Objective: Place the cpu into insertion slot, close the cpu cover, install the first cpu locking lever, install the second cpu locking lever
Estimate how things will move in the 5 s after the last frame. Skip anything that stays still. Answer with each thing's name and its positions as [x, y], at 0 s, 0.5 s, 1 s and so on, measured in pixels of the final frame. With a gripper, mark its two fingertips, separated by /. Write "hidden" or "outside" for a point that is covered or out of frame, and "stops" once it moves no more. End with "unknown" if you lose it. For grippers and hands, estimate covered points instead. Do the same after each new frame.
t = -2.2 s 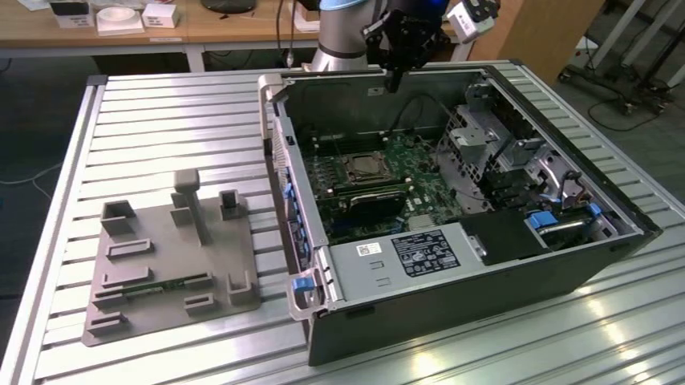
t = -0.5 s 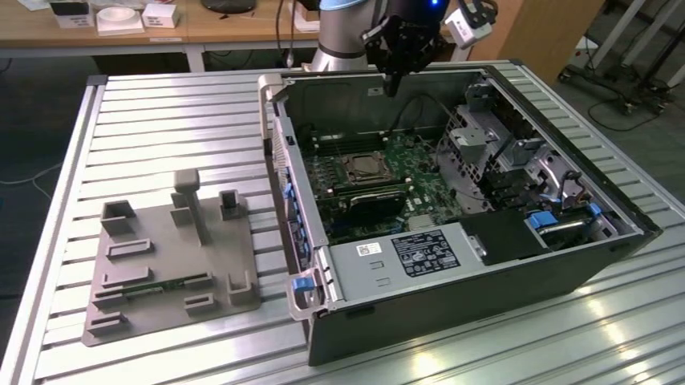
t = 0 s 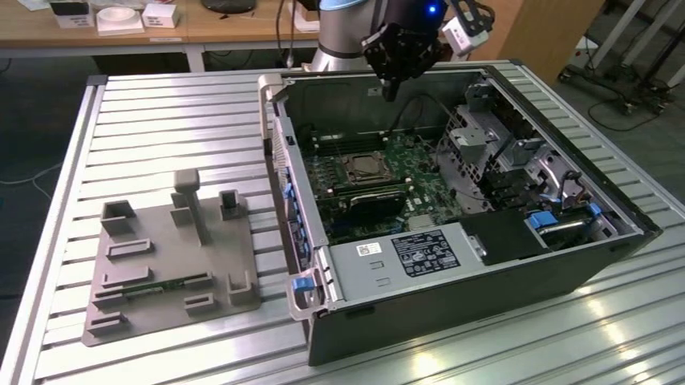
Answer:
gripper: [387, 103]/[387, 103] [386, 108]/[386, 108] [385, 112]/[384, 112] [383, 114]/[383, 115] [383, 115]/[382, 115] [383, 115]/[382, 115] [382, 115]/[382, 115] [374, 119]/[374, 119] [366, 125]/[365, 125] [360, 129]/[359, 129] [353, 134]/[353, 134]

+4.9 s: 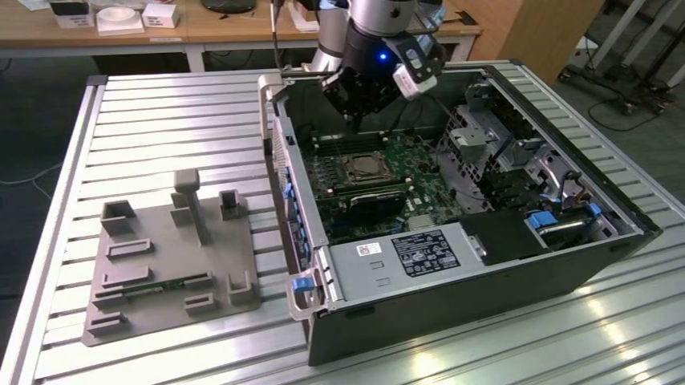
gripper: [354, 133]/[354, 133] [347, 138]/[347, 138] [343, 142]/[343, 142] [339, 145]/[339, 145] [335, 147]/[335, 147] stops

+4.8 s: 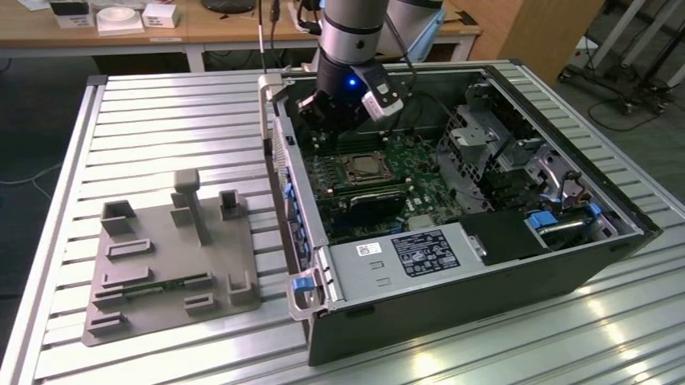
gripper: [332, 149]/[332, 149] [331, 148]/[331, 148] [331, 148]/[331, 148] [331, 148]/[331, 148] [331, 148]/[330, 149] [330, 147]/[329, 147] [330, 147]/[330, 147] [338, 146]/[338, 146] [349, 145]/[348, 145] [356, 144]/[355, 144] [355, 145]/[355, 145]

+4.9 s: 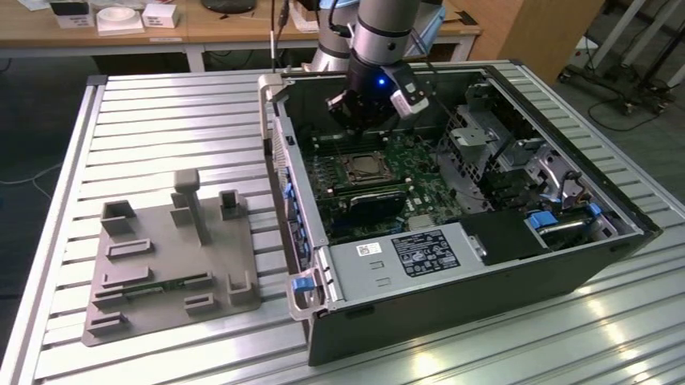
gripper: [355, 144]/[355, 144] [352, 147]/[352, 147] [348, 149]/[348, 149] [341, 150]/[341, 150] [335, 152]/[334, 152] [334, 152]/[334, 152] [330, 153]/[330, 153] [328, 152]/[328, 152] [327, 151]/[327, 151] [330, 149]/[330, 149] [338, 146]/[337, 146]

